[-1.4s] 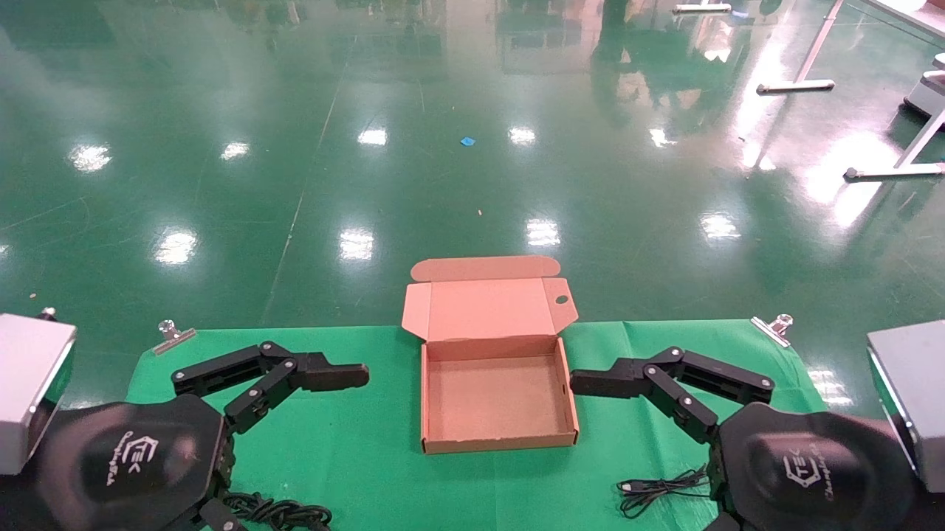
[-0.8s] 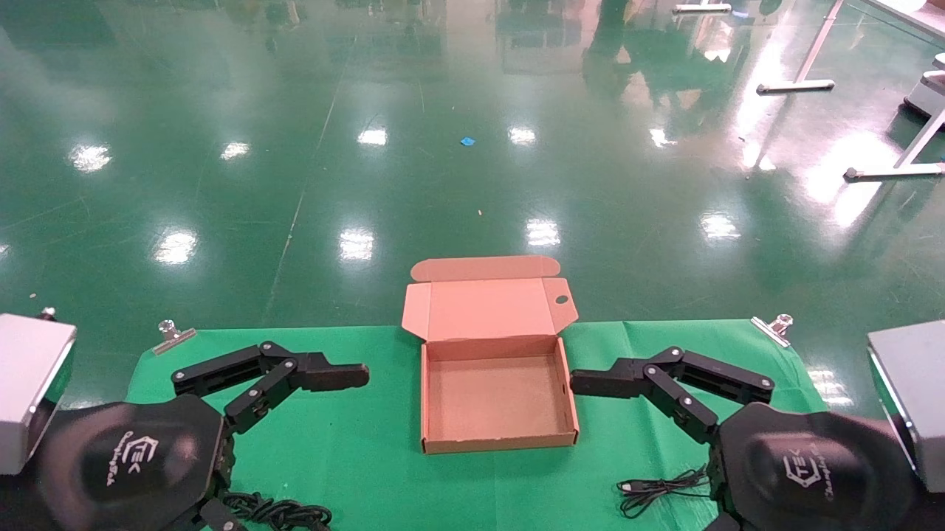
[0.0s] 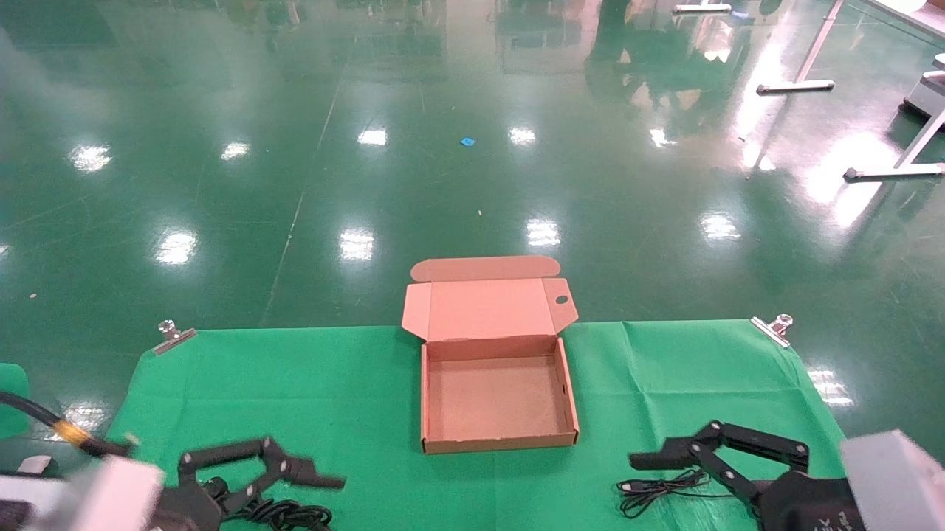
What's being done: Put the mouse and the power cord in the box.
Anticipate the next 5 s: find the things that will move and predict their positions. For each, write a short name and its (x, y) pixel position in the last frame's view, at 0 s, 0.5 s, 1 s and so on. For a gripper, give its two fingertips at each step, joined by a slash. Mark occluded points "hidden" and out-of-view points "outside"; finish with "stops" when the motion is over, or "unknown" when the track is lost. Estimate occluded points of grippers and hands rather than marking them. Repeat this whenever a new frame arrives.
black wired mouse: (774, 507) (774, 507) (774, 507) (774, 507) (774, 507) (772, 507) (770, 505) (767, 504) (727, 487) (633, 449) (538, 410)
bundled black power cord: (266, 513) (266, 513) (266, 513) (266, 513) (266, 513) (266, 513) (268, 512) (269, 511) (284, 470) (318, 371) (352, 271)
robot's left gripper: outside/(334, 492) outside/(301, 514) outside/(279, 483) (250, 523)/(270, 461) outside/(267, 471) outside/(267, 479) outside/(267, 485) (258, 521)/(266, 498) (269, 507)/(270, 494) (360, 353)/(357, 343) (377, 224)/(372, 215)
robot's right gripper: outside/(639, 492) outside/(721, 529) outside/(727, 514) outside/(702, 469) (716, 523)/(688, 463) (710, 519)/(685, 462) (704, 513)/(685, 469) (696, 500)/(689, 483) (724, 470)/(723, 466) (655, 346)/(654, 342) (506, 349)/(506, 346)

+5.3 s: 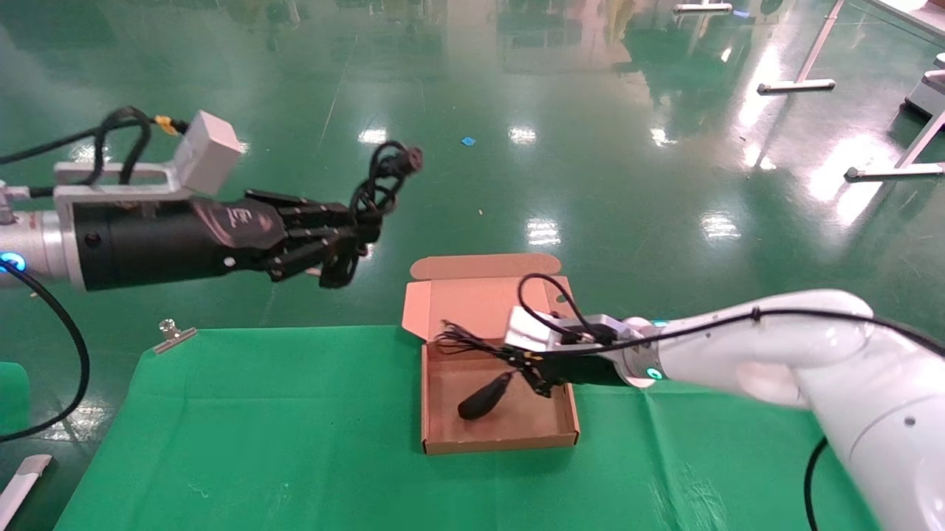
black wired mouse: (481, 386) (500, 387) (511, 389) stops
bundled black power cord: (372, 211) (421, 251) (482, 309) (529, 367) (530, 385) (533, 402) (536, 416) stops
robot's left gripper: (375, 239)/(370, 229) (410, 270)/(407, 259) (457, 329)/(457, 317) (505, 378)/(504, 367) (506, 388)/(504, 372) (504, 398)/(495, 365) (481, 406)/(462, 348) (434, 427)/(416, 345) (362, 509)/(361, 383) outside/(348, 399) outside/(352, 396)
robot's right gripper: (505, 369)/(506, 366) (525, 376)/(526, 371) (625, 336)/(625, 314) (747, 324)/(746, 275) (743, 332)/(743, 269) (676, 345)/(683, 279) (622, 368)/(635, 298) (590, 419)/(602, 332) outside/(582, 405) outside/(579, 432) outside/(580, 423)

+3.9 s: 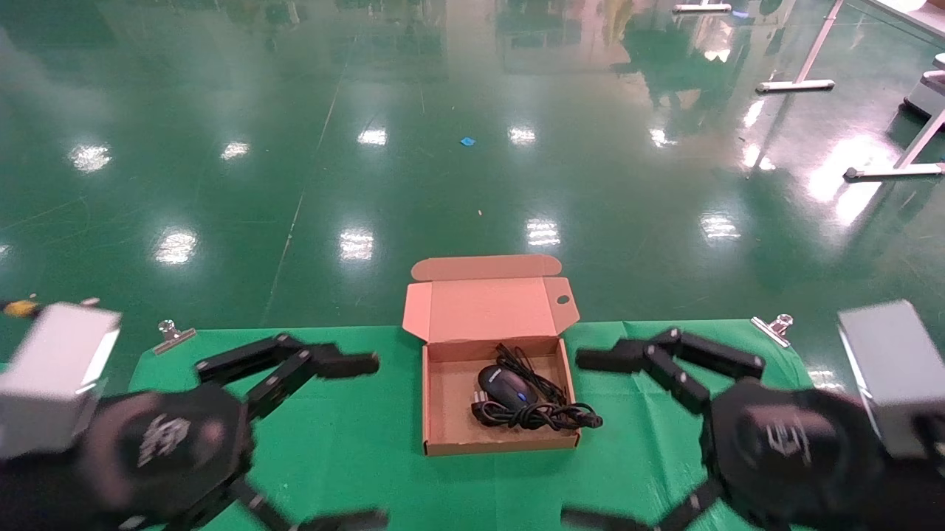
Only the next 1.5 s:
robot's left gripper: (376, 488)/(371, 373) outside/(347, 401) outside/(351, 396) (348, 530)/(352, 395)
robot's right gripper: (580, 506)/(585, 388) outside/(579, 435) outside/(580, 424) outside/(580, 422)

